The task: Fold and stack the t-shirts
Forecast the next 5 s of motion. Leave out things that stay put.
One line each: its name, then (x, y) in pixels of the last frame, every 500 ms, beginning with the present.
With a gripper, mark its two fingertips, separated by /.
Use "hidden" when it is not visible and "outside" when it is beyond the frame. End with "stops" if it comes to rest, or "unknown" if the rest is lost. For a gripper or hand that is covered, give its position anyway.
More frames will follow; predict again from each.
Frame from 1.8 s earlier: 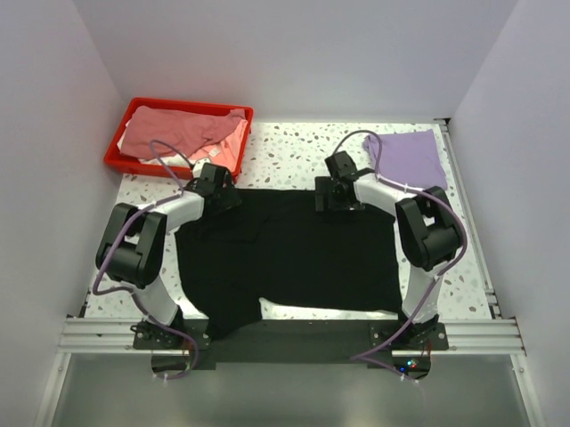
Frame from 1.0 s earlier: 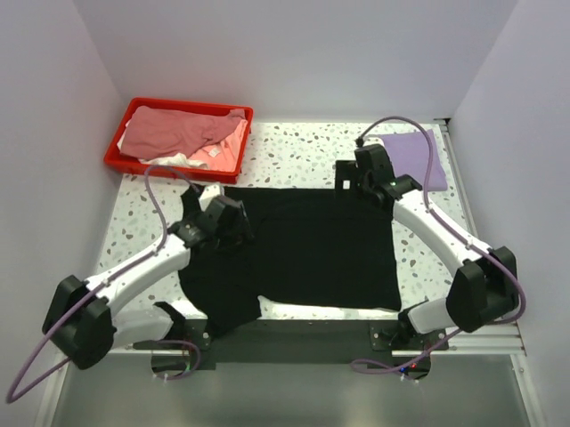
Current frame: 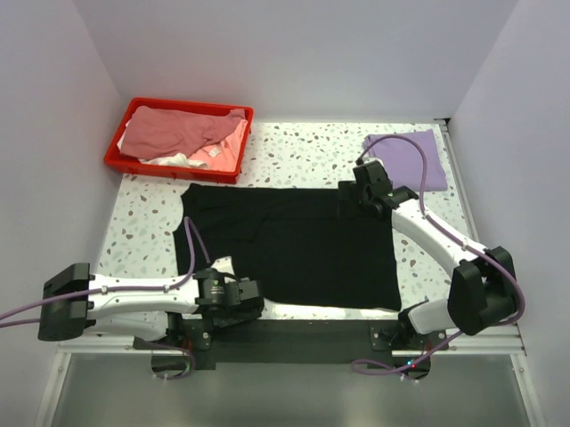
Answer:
black t-shirt: (285, 250) (285, 250) (285, 250) (285, 250) (285, 250) (285, 250) (286, 250) (286, 248) (286, 244) (288, 233) (289, 227)
robot's left gripper: (220, 324)/(249, 316) (218, 322)/(238, 316) (224, 319)/(230, 317) (227, 316)/(228, 316) (228, 313)/(229, 313) (228, 311)/(229, 311) (228, 310)/(229, 310) (226, 306)/(227, 306) (232, 286)/(233, 285) (229, 256)/(230, 256) (231, 233)/(232, 233)
robot's right gripper: (343, 213)/(374, 213) (343, 214)/(374, 213) (345, 214)/(376, 214) (361, 239)/(393, 245) (360, 279)/(390, 293) (366, 299)/(390, 316) (374, 305)/(387, 314) (376, 301)/(380, 303) (372, 279)/(372, 279) (370, 255)/(370, 255) (366, 233)/(366, 233)

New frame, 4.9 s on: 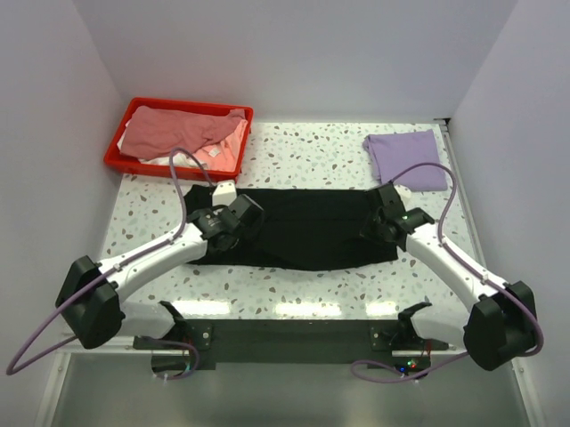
black t-shirt: (289, 228) (289, 225) (289, 223) (289, 223) (289, 223) (289, 223) (289, 223) (289, 228) (292, 243) (292, 248) (292, 251)
robot's left gripper: (231, 236)/(231, 236) (232, 224)/(232, 223) (231, 221)/(231, 221) (225, 218)/(234, 216) (211, 204)/(241, 196) (215, 236)/(244, 228) (213, 241)/(242, 233) (213, 249)/(240, 238) (214, 268)/(238, 253) (216, 278)/(241, 263) (227, 274)/(240, 267)
robot's right gripper: (367, 234)/(367, 234) (365, 228)/(366, 228) (368, 222)/(368, 222) (367, 218)/(374, 221) (370, 193)/(397, 208) (364, 209)/(393, 221) (351, 215)/(379, 224) (339, 224)/(365, 232) (346, 243)/(373, 251) (349, 248)/(377, 255) (350, 249)/(378, 256)

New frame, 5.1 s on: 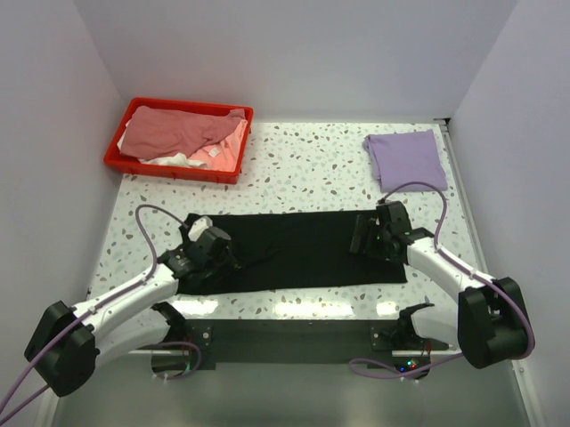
robot's left gripper: (227, 271)/(239, 265) (230, 252)/(230, 252) (228, 235)/(228, 235) (215, 227)/(244, 217) (219, 239)/(248, 230) (236, 251)/(264, 244) (250, 233)/(277, 226) (238, 227)/(265, 220) (222, 233)/(250, 224) (225, 219)/(251, 208) (208, 220)/(235, 207)
robot's right gripper: (350, 249)/(378, 255) (351, 246)/(380, 253) (353, 245)/(381, 251) (354, 245)/(383, 251) (356, 238)/(385, 244) (361, 221)/(391, 227) (360, 222)/(391, 229) (348, 227)/(377, 232) (340, 223)/(368, 227) (344, 223)/(373, 227) (338, 222)/(366, 227)

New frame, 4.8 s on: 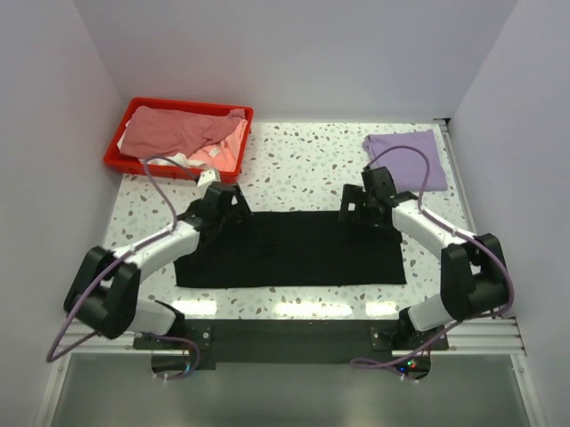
black t-shirt: (292, 249) (295, 250) (306, 251) (318, 248) (311, 242) (307, 242) (307, 241) (307, 232) (306, 225) stops
robot's left gripper: (220, 219)/(247, 208) (212, 242)/(239, 230) (241, 214)/(267, 206) (299, 186)/(325, 183) (308, 170)/(333, 165) (306, 165)/(329, 158) (272, 144)/(301, 143) (228, 223)/(255, 221) (236, 244)/(261, 243) (254, 293)/(279, 296) (274, 312)/(282, 313)
robot's right gripper: (341, 218)/(369, 222) (337, 224)/(364, 229) (338, 259)/(366, 261) (321, 280)/(347, 278) (303, 293)/(326, 288) (298, 289)/(322, 281) (298, 243)/(327, 236) (290, 225)/(318, 220) (282, 202)/(310, 203) (296, 200)/(326, 203) (328, 234)/(359, 237)

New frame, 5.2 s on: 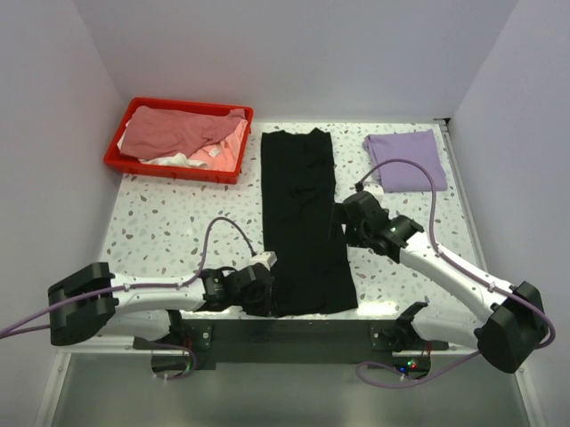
black t-shirt: (305, 224) (304, 225) (303, 227) (303, 228) (302, 228) (299, 203) (300, 196) stops
robot's left gripper: (274, 312)/(278, 313) (271, 311)/(271, 311) (268, 314)/(269, 314) (268, 316)/(268, 316) (268, 316)/(269, 316) (274, 254)/(274, 254) (274, 213)/(274, 213) (268, 198)/(268, 198) (266, 199)/(267, 199) (253, 192)/(281, 191) (236, 214)/(264, 210)
robot's right gripper: (331, 235)/(363, 238) (337, 286)/(366, 286) (337, 302)/(357, 303) (342, 310)/(343, 310) (337, 309)/(338, 309) (322, 246)/(323, 246) (322, 212)/(323, 212) (327, 203)/(328, 203) (327, 202)/(328, 202) (315, 190)/(341, 196) (305, 210)/(330, 215)

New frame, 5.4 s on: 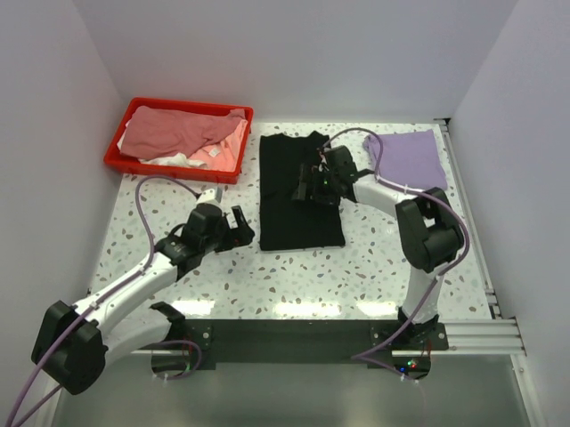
black t-shirt: (300, 192) (300, 192) (300, 192) (300, 192) (300, 193) (297, 197) (295, 209) (297, 232) (297, 219) (297, 207) (297, 198)
robot's left gripper: (226, 239)/(253, 233) (230, 241)/(257, 235) (248, 248)/(267, 245) (259, 246)/(264, 246) (262, 245)/(263, 245) (262, 247)/(262, 247) (258, 272)/(258, 272) (252, 287)/(252, 287) (256, 239)/(256, 239) (251, 200)/(251, 200) (254, 179)/(255, 179)
robot's right gripper: (293, 198)/(317, 202) (293, 180)/(318, 184) (329, 209)/(358, 214) (336, 231)/(364, 238) (334, 238)/(352, 243) (335, 244)/(337, 244) (332, 270)/(333, 270) (341, 290)/(341, 290) (342, 243)/(343, 243) (340, 206)/(341, 206) (341, 188)/(342, 188)

